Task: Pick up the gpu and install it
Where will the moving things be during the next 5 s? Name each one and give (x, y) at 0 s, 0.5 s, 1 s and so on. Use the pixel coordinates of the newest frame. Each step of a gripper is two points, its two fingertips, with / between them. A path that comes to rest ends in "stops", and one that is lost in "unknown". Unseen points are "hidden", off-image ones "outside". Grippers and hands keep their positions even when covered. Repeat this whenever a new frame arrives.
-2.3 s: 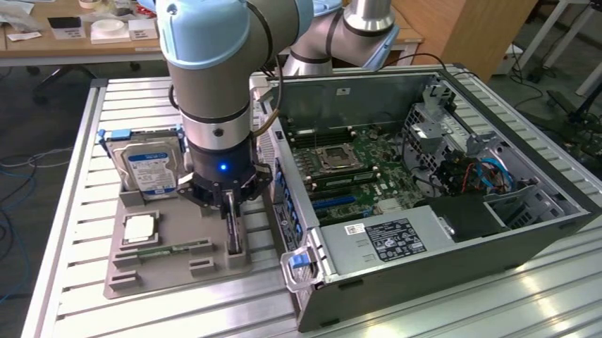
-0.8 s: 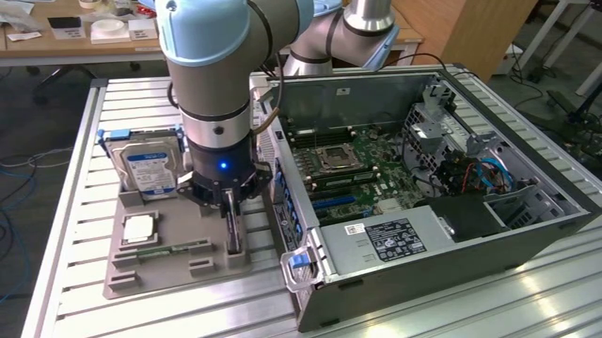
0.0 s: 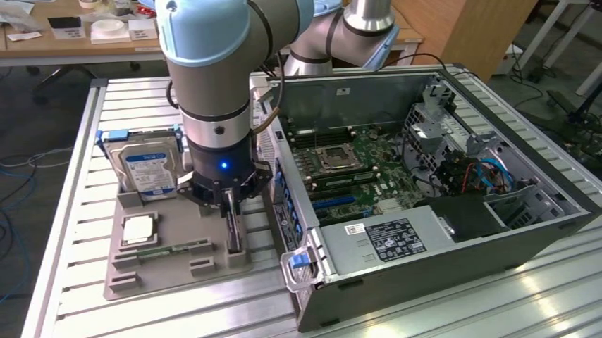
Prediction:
graphics card: (232, 222) (232, 220) (232, 217) (231, 213) (231, 210) (230, 204) (229, 194) (228, 183) (227, 172) (227, 161) (226, 152)
black two-finger gripper: (225, 217)/(239, 215) (224, 215)/(239, 213) (224, 213)/(239, 211) (223, 209)/(238, 207) (222, 205)/(237, 203) (222, 200)/(237, 198) (221, 189)/(236, 187) (219, 178)/(235, 176) (218, 167)/(235, 165) (217, 156)/(234, 154) (216, 148)/(234, 147)

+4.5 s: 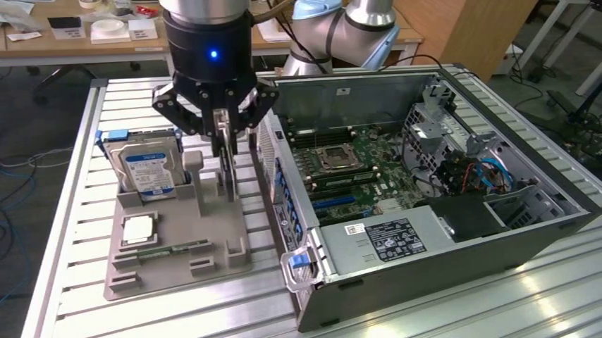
graphics card: (227, 161) (226, 152) (225, 142) (224, 134) (224, 130) (224, 130) (224, 129) (224, 127) (229, 125) (237, 123) (249, 121)
black two-finger gripper: (217, 156)/(234, 154) (216, 148)/(234, 147) (215, 140)/(233, 138) (214, 133)/(232, 131) (214, 130)/(232, 128) (214, 130)/(232, 128) (214, 129)/(232, 127) (214, 127)/(232, 125) (218, 125)/(237, 123) (227, 124)/(245, 122) (238, 122)/(256, 120)

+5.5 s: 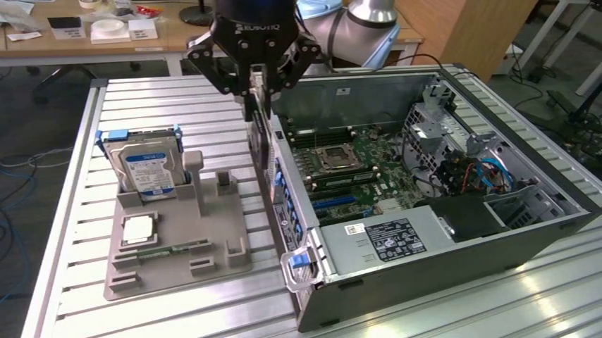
graphics card: (262, 118) (276, 116) (292, 114) (308, 112) (324, 111) (338, 109) (352, 107) (366, 105) (380, 103) (392, 102) (404, 101)
black two-finger gripper: (250, 120)/(268, 118) (266, 119)/(284, 116) (283, 117)/(299, 114) (300, 115)/(314, 112) (316, 113)/(330, 111) (332, 112)/(345, 109) (347, 110)/(360, 107) (363, 109)/(375, 106) (378, 107)/(389, 104) (391, 106)/(402, 103) (403, 105)/(414, 102)

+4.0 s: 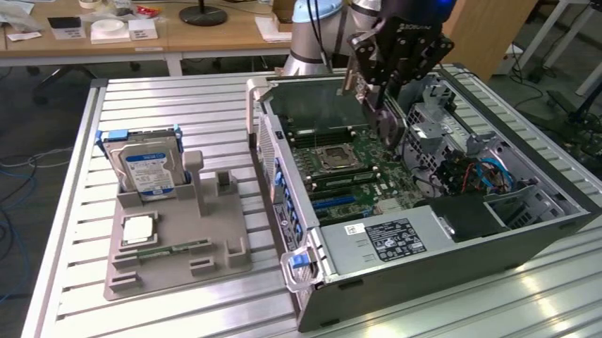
graphics card: (380, 103) (392, 102) (404, 101) (416, 100) (421, 99) (426, 98) stops
black two-finger gripper: (378, 107)/(389, 104) (391, 106)/(402, 103) (403, 105)/(414, 102) (416, 104)/(426, 101) (421, 103)/(431, 100) (426, 102)/(436, 100) stops

